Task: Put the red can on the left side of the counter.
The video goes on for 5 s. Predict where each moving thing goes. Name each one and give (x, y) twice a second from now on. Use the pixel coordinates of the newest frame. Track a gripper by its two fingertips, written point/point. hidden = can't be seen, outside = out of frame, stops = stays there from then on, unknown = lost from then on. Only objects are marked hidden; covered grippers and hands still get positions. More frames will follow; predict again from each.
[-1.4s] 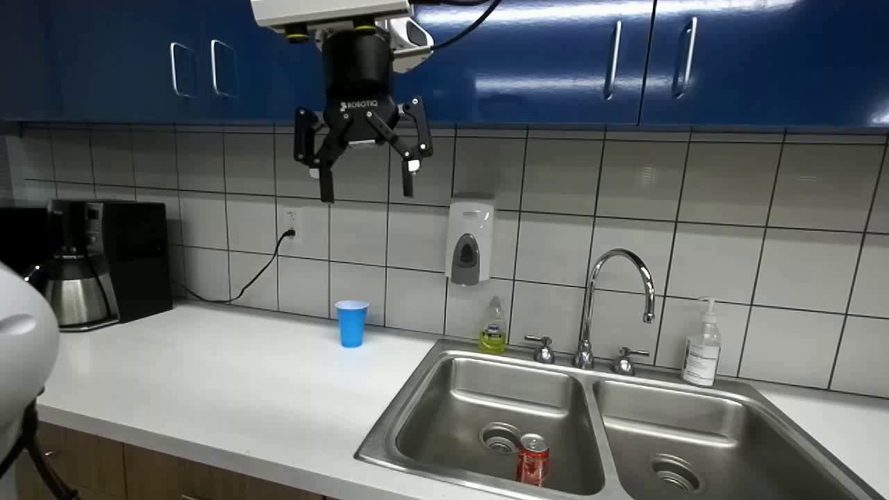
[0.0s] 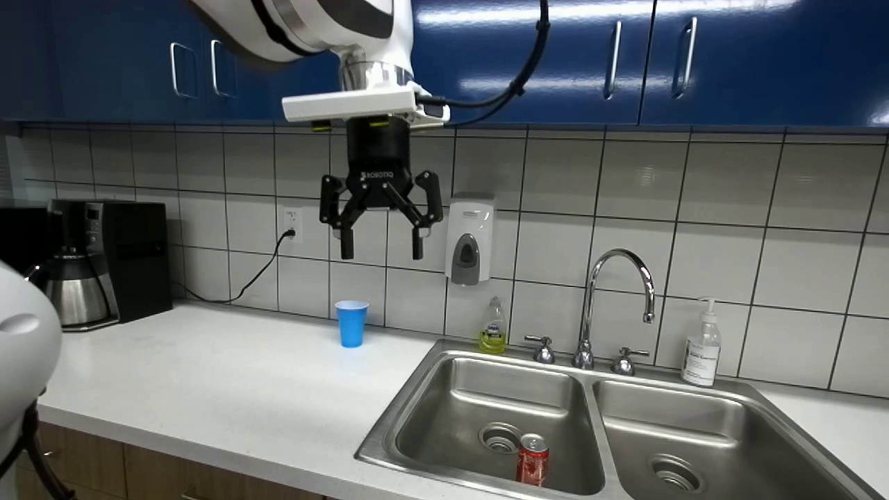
gripper: (418, 257)/(352, 258) (451, 304)/(392, 303) (485, 346)/(430, 345) (506, 385)/(454, 380) (527, 410)/(478, 402) (544, 418)/(498, 409) (549, 425)/(504, 415) (548, 425)/(503, 415) (549, 425)/(504, 415) (548, 430)/(503, 419) (540, 451)/(495, 439)

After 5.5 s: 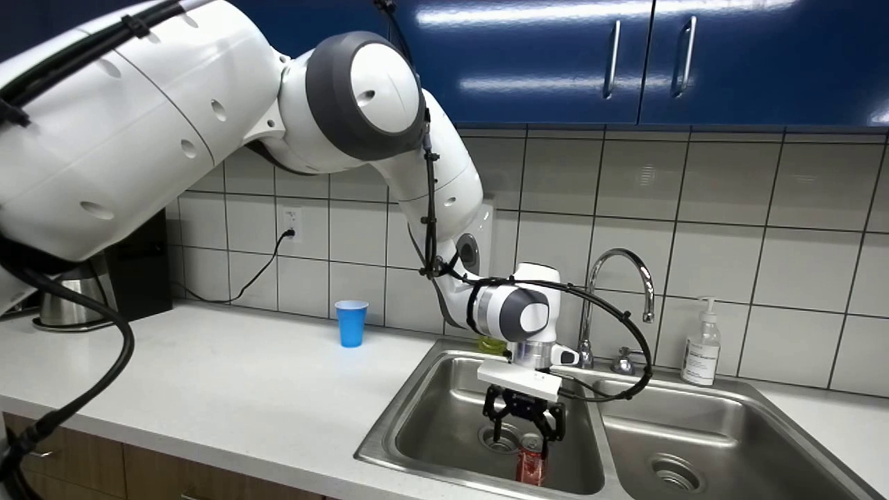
red soda can: (532, 464) (532, 464) (532, 464) (532, 464) (532, 464) (530, 463) (528, 458) (528, 435) (517, 407) (484, 388) (449, 372)
gripper: (543, 457)/(498, 443) (545, 459)/(501, 444) (546, 460)/(501, 446) (551, 460)/(507, 447) (555, 462)/(511, 449) (545, 470)/(516, 460) (543, 470)/(514, 459) (547, 440)/(518, 431) (536, 409)/(506, 405) (501, 387)/(471, 388) (466, 368)/(437, 373)

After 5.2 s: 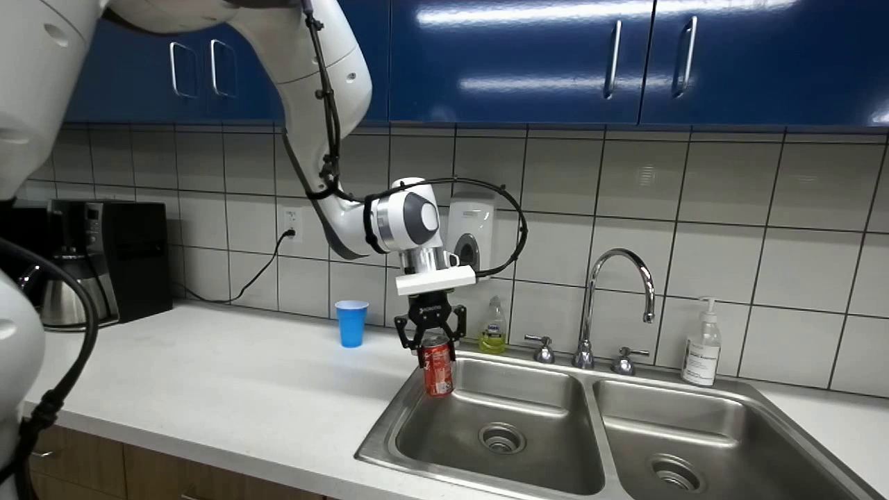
red soda can: (436, 367) (398, 364) (365, 364) (353, 374) stops
gripper: (452, 360)/(424, 367) (413, 358)/(387, 366) (381, 356)/(357, 365) (366, 364)/(344, 374) (367, 362)/(339, 375) (369, 352)/(337, 366) (371, 337)/(337, 351) (384, 333)/(345, 343) (415, 341)/(370, 345) (440, 363)/(392, 363) (445, 386)/(393, 383)

